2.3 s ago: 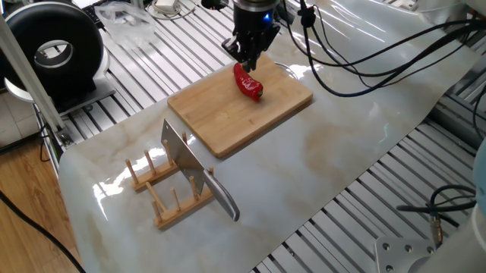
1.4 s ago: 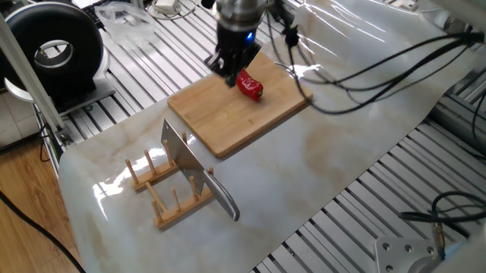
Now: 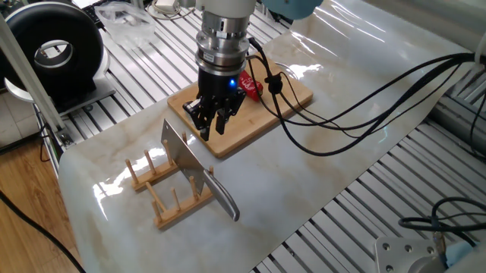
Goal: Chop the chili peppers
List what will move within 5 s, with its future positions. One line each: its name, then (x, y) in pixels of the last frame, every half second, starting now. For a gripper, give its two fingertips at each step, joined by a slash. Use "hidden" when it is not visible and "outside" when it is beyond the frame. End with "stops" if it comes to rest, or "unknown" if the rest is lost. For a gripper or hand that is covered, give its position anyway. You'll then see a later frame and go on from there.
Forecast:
gripper: (204, 138)/(219, 132) (202, 138)/(218, 133) (199, 133)/(216, 128) (202, 131)/(216, 125) (201, 138)/(216, 133) (197, 146)/(212, 141) (193, 152)/(208, 147) (189, 156)/(204, 152) (189, 159)/(203, 155) (189, 164)/(203, 161) (190, 169)/(203, 165)

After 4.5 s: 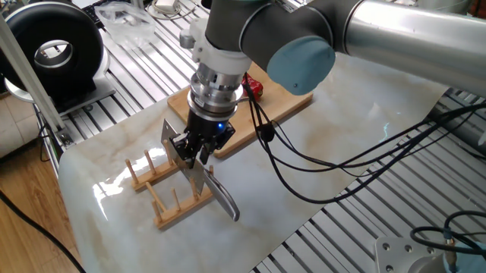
gripper: (189, 165)/(203, 161) (190, 169)/(203, 165) (192, 170)/(204, 167) (193, 171)/(205, 167) (193, 171)/(205, 167) (195, 171)/(206, 168) (192, 176)/(203, 172) stops

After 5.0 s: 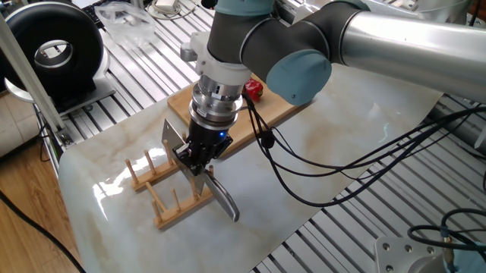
steel cleaver: (196, 169) (196, 169) (196, 169) (196, 169) (197, 168) (203, 154) (209, 136) (221, 111) (236, 91) (239, 83) (243, 86)
gripper: (193, 173)/(200, 170) (194, 172)/(200, 170) (194, 172)/(200, 170) (198, 170)/(198, 170) (197, 170)/(198, 169) (202, 160)/(203, 160) (210, 139)/(210, 139) (221, 117)/(221, 117) (242, 97)/(242, 97) (247, 87)/(247, 87) (250, 86)/(250, 86)

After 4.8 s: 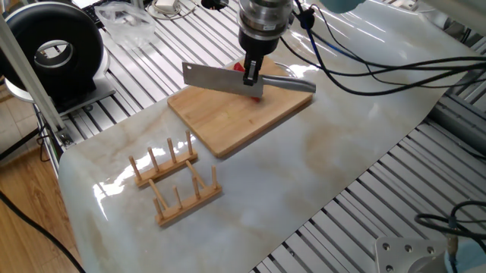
steel cleaver: (240, 80) (248, 94) (246, 90) (241, 83) (236, 76) (240, 75) (239, 68) (238, 58) (239, 56) (243, 55) (246, 53)
gripper: (248, 85)/(248, 84) (258, 96)/(258, 96) (262, 97)/(262, 96) (251, 85)/(250, 84) (246, 76)/(246, 75) (249, 77)/(249, 77) (249, 65)/(249, 64) (245, 54)/(245, 53) (247, 56)/(247, 56) (251, 55)/(251, 54) (254, 55)/(254, 54)

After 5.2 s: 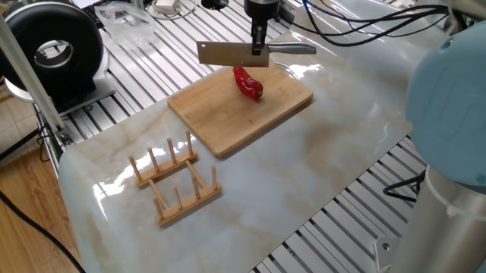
steel cleaver: (248, 52) (249, 53) (249, 53) (246, 52) (247, 52) (250, 55) (253, 58) (254, 61) stops
gripper: (255, 55)/(256, 54) (256, 57)/(256, 57) (252, 59)/(253, 59) (248, 55)/(249, 55) (246, 55)/(246, 55) (248, 59)/(249, 58) (252, 63)/(252, 63) (253, 66)/(253, 65) stops

